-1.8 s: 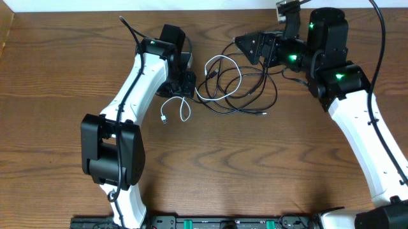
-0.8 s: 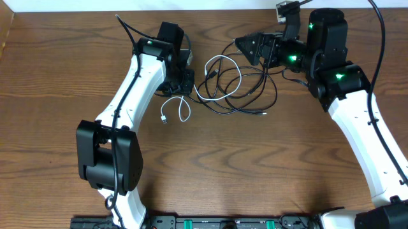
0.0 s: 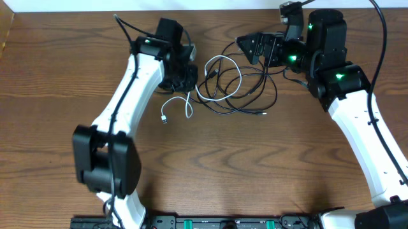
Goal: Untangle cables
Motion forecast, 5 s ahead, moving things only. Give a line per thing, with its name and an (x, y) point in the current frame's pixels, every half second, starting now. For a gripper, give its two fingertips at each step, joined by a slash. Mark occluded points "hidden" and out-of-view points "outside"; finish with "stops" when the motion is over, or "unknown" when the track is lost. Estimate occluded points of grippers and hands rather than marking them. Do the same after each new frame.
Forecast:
white cable: (204, 88) (207, 51) (197, 36) (173, 22) (131, 23) (127, 23) (119, 24) (107, 35) (107, 35) (107, 35) (104, 32)
robot's left gripper: (192, 87)/(194, 87) (193, 29)/(194, 29) outside outside outside outside (44, 1)/outside (10, 26)/(37, 11) (105, 30)/(126, 25) (116, 57)/(138, 43) (123, 52)/(133, 43)
robot's right gripper: (239, 40)/(263, 40) (248, 41)/(276, 44) (249, 46)/(277, 50) (249, 51)/(277, 55) (249, 51)/(277, 55) (249, 51)/(277, 55) (244, 56)/(273, 59) (242, 60)/(270, 63) (243, 64)/(271, 68) (243, 68)/(272, 71) (243, 69)/(272, 71)

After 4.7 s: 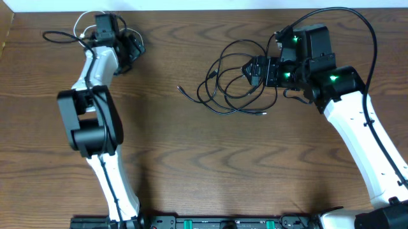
white cable: (107, 35) (101, 31) (96, 27) (92, 24) (91, 25) (91, 25) (92, 28) stops
long black cable: (240, 78) (240, 78) (240, 78) (240, 78) (240, 78) (240, 78) (240, 78) (240, 78) (243, 77) (250, 75) (259, 75)
short black cable: (238, 88) (238, 88) (238, 88) (238, 88) (238, 88) (238, 88) (238, 88) (238, 88) (241, 87) (248, 85) (257, 89)
robot's left gripper: (121, 65)/(139, 49) (123, 46)/(128, 41) (108, 29)/(108, 29) (82, 49)/(97, 31) (55, 62)/(76, 43) (92, 80)/(115, 62) (144, 63)/(176, 54) (151, 73)/(182, 66) stops
robot's right gripper: (243, 68)/(272, 71) (244, 70)/(272, 73) (244, 72)/(273, 74) (244, 73)/(273, 75) (245, 76)/(273, 78) (268, 77)/(301, 79) (285, 58)/(315, 64) (274, 62)/(289, 64) (284, 44)/(284, 44) (295, 6)/(295, 6) outside

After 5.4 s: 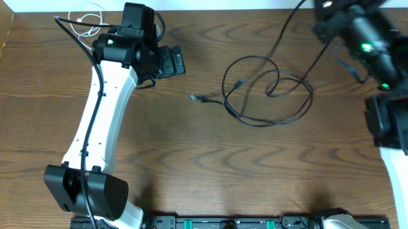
long black cable: (268, 76) (264, 88) (257, 98) (253, 102) (252, 102) (249, 102) (249, 102) (243, 99) (239, 97) stops
short black cable: (265, 93) (255, 95) stops
robot's left gripper: (151, 73)/(182, 66) (151, 74)/(182, 66) (154, 72)/(185, 62) (158, 68)/(183, 50) (180, 72)/(196, 50) (187, 78)/(200, 57) (192, 68)/(193, 67) (187, 48)/(188, 47) (179, 48)/(180, 47) (146, 64)/(168, 48) (141, 69)/(168, 52)
robot's right gripper: outside (242, 47)/(242, 47) (216, 100)/(216, 100) (205, 123)/(205, 123) (194, 130)/(194, 130) (187, 120)/(187, 120) (188, 121)/(188, 121) (215, 106)/(218, 98) (220, 103)/(222, 97) (227, 88)/(250, 70) (231, 72)/(259, 62)

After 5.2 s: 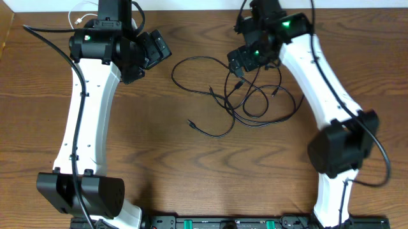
long black cable: (237, 97) (237, 97) (237, 97) (247, 85) (258, 69) (273, 68) (280, 76) (272, 73) (259, 80) (252, 86) (251, 88)
short black cable: (255, 95) (255, 95) (255, 95) (256, 94) (259, 90) (266, 96) (270, 105) stops
robot's left gripper: (141, 69)/(168, 52) (141, 69)/(168, 52) (141, 69)/(168, 52) (141, 70)/(168, 52) (141, 70)/(168, 52) (141, 70)/(168, 52) (141, 70)/(168, 52) (141, 70)/(168, 52) (145, 77)/(172, 59) (178, 77)/(207, 74) (206, 47)/(235, 52)
robot's right gripper: (231, 68)/(257, 57) (231, 76)/(240, 72) (235, 78)/(235, 78) (238, 36)/(238, 36) outside outside outside outside outside outside outside

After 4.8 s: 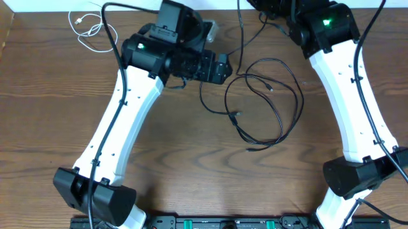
long black cable: (251, 88) (251, 88) (251, 88) (251, 88) (251, 88) (251, 87) (251, 85) (246, 82) (235, 70) (213, 62) (187, 55)
robot's left gripper: (203, 64)/(232, 70) (215, 43)/(242, 47) (232, 44)/(250, 50) (241, 46)/(249, 49) (242, 46)/(248, 49) (245, 45)/(246, 46) (243, 44)/(244, 44) (241, 12)/(242, 13) outside outside outside
robot's right gripper: outside outside outside outside outside outside outside (291, 0)/(304, 20) (289, 34)/(315, 47) (246, 65)/(267, 55) (213, 84)/(225, 67)

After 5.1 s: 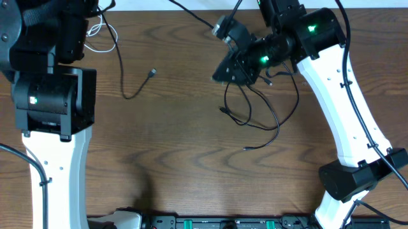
long black cable: (182, 54) (186, 45) (186, 39) (190, 37) (201, 45) (151, 70) (120, 89) (119, 95) (118, 101) (113, 106) (110, 108)
robot's left gripper: outside outside outside outside outside outside outside outside outside (3, 40)/(4, 39) outside
robot's right gripper: (215, 76)/(219, 69) outside outside outside outside outside (263, 11)/(299, 10) (259, 34)/(293, 33) (258, 37)/(292, 37) stops

